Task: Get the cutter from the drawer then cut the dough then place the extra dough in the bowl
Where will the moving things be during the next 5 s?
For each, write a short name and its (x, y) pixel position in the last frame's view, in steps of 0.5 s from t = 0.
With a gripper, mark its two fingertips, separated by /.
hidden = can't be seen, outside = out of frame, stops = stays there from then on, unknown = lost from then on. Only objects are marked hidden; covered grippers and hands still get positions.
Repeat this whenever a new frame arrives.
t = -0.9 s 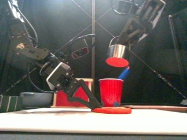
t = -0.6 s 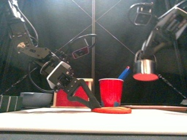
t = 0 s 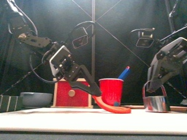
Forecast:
round metal cutter with handle: (156, 99) (147, 99) stops
red dough ring: (110, 106) (105, 101) (93, 109) (93, 109) (93, 109) (90, 109) (88, 65) (59, 62) (41, 82) (41, 88) (42, 88)
left gripper: (99, 96)/(101, 94) (98, 84)/(101, 81) (91, 71)/(94, 68) (93, 95)/(95, 93) (94, 109)/(97, 108) (90, 108)/(93, 107) (87, 59)/(89, 58) (60, 54)/(61, 52) (44, 73)/(46, 72) (37, 83)/(46, 78) (36, 86)/(47, 79)
right gripper: (151, 92)/(148, 91) (142, 87)/(139, 85) (138, 85)/(135, 83) (133, 78)/(131, 77) (131, 75)/(128, 73) (131, 76)/(129, 74) (131, 76)/(128, 74) (129, 76)/(126, 74) (128, 76)/(126, 74) (128, 77)/(126, 75) (129, 78)/(126, 76)

